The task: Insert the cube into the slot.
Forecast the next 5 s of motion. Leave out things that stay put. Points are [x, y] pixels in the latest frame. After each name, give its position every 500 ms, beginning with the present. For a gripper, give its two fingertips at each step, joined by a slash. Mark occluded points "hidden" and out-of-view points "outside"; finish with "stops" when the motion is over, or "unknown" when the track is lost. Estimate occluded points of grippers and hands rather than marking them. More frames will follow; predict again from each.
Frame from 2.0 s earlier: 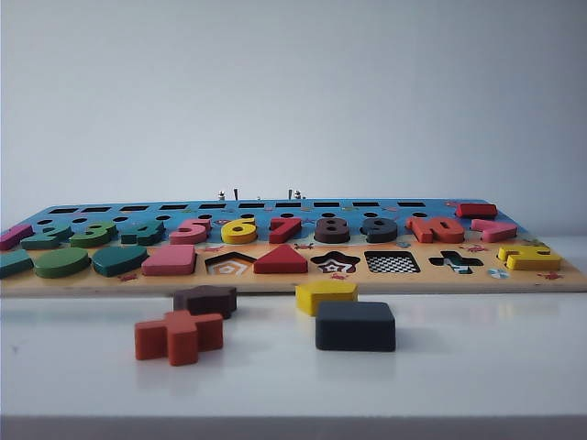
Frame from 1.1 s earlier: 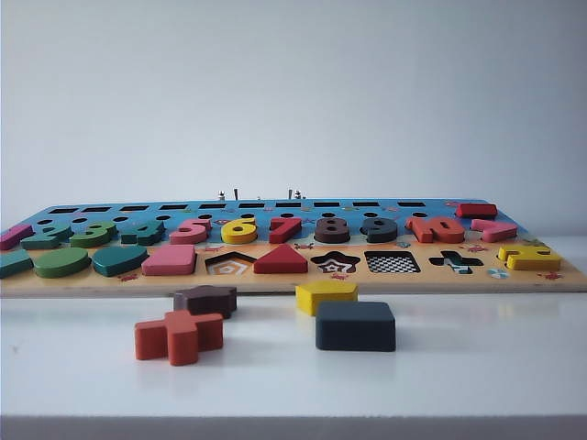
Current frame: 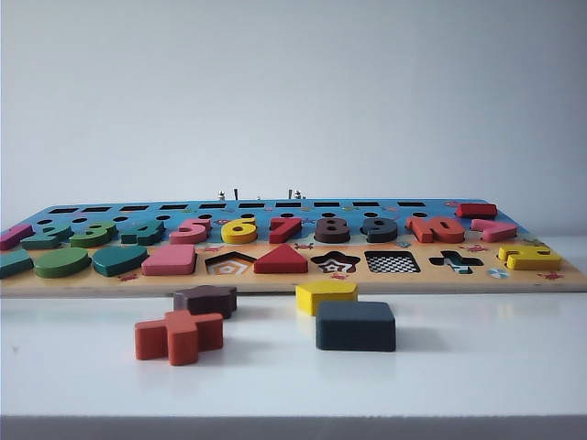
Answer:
dark blue square block: [356, 326] [356, 326] [356, 326] [356, 326] [356, 326] [356, 326] [353, 328] [349, 328] [351, 275] [370, 178] [456, 150]
robot's left gripper: outside [90, 13]/[90, 13] stops
robot's right gripper: outside outside [446, 52]/[450, 60] [430, 190]/[430, 197] [364, 309]/[372, 279] [321, 340]/[335, 302] [324, 361]/[336, 322] [328, 352]/[336, 326] [328, 345]/[336, 320] [356, 178]/[361, 164] [452, 160]/[447, 144]

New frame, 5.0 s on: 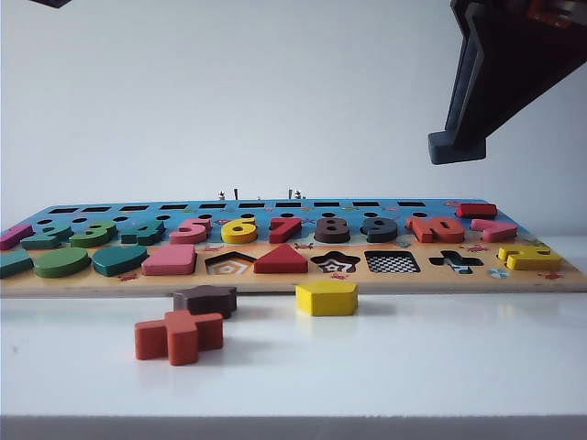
dark blue square block: [457, 148] [439, 194] [414, 228] [399, 235] [391, 236] [390, 247] [391, 247] [393, 248] [393, 254] stops
robot's right gripper: [451, 160]/[447, 144] [436, 208]/[429, 192] [410, 244]/[404, 226] [394, 252]/[389, 233] [385, 253]/[381, 235] [384, 263]/[379, 244] [385, 264]/[380, 245] [386, 265]/[382, 246] [387, 273]/[382, 254] stops

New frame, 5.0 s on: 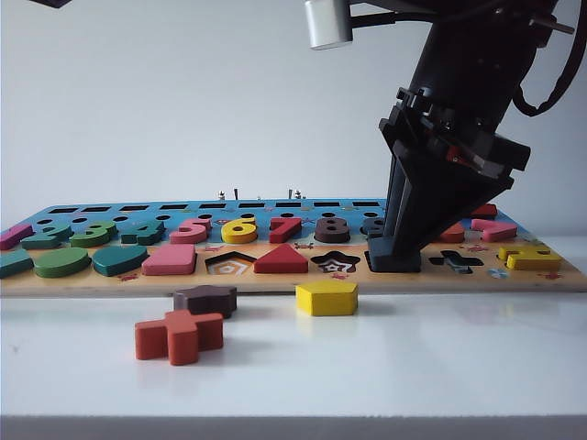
robot's left gripper: [87, 14]/[87, 14] [87, 14]/[87, 14] [87, 14]/[87, 14] [87, 14]/[87, 14] [87, 14]/[87, 14] outside outside [55, 10]/[55, 10] [9, 80]/[9, 80] outside outside
robot's right gripper: [389, 273]/[384, 251] [378, 270]/[374, 247] [374, 265]/[372, 244] [309, 90]/[335, 91] [353, 23]/[383, 32] [516, 50]/[550, 58] outside outside outside outside outside

